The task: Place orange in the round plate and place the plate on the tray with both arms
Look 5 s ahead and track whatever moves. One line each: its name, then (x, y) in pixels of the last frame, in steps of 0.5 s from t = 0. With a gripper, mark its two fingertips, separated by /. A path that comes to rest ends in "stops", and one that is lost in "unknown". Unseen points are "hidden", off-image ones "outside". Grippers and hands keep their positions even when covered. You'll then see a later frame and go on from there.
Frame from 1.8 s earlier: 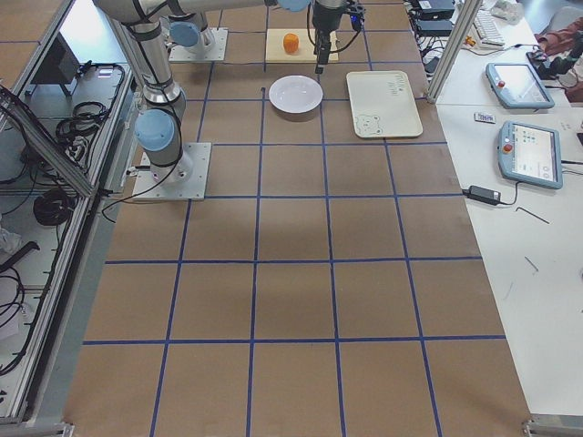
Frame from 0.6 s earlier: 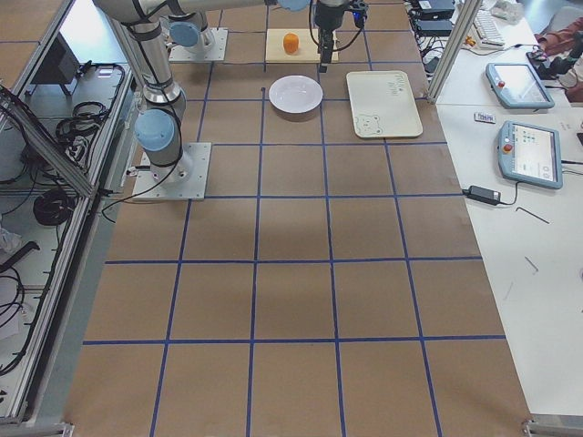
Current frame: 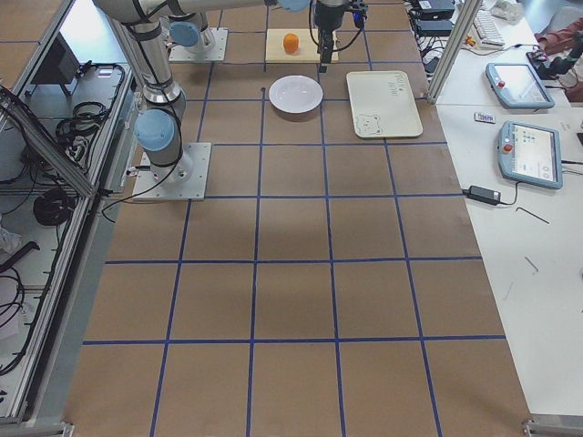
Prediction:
orange: (291, 43) (291, 43) (291, 43) (291, 43) (291, 43) (291, 42) (294, 41) (295, 46) (293, 61) (292, 77) (290, 88)
left gripper: outside outside outside outside outside (291, 46)/(292, 39) (296, 46)/(297, 39) (299, 52)/(299, 44) (299, 67)/(298, 58) (298, 82)/(297, 73) (301, 88)/(299, 79)

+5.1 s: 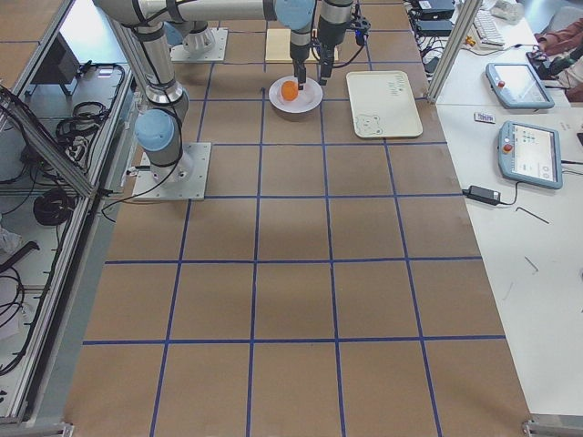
right gripper: (322, 85)/(322, 77) (324, 93)/(324, 86) (325, 102)/(325, 94) (314, 101)/(314, 97) (293, 93)/(293, 94) (273, 86)/(273, 92) stops

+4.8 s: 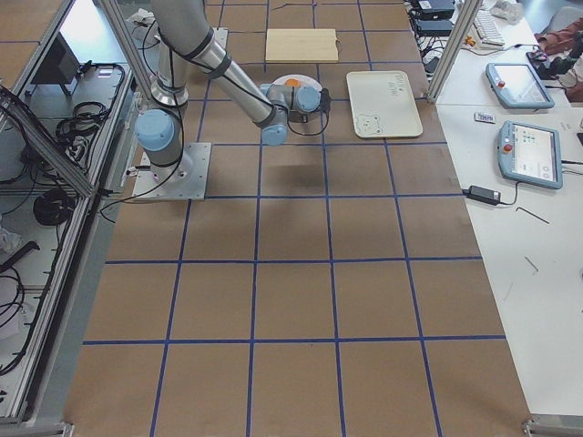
orange: (292, 87) (303, 81) (329, 80) (364, 81) (377, 83) (379, 85) hidden hidden (394, 89) stops
white round plate: (296, 93) (307, 88) (334, 86) (369, 87) (382, 90) (384, 94) stops
right gripper: (267, 89)/(268, 95) (277, 85)/(278, 91) (303, 86)/(304, 92) (340, 90)/(341, 95) (354, 93)/(354, 98) (356, 95)/(357, 101) (358, 88)/(359, 95) (362, 86)/(363, 89) (364, 94)/(364, 87) (345, 89)/(345, 83) (332, 84)/(332, 78)

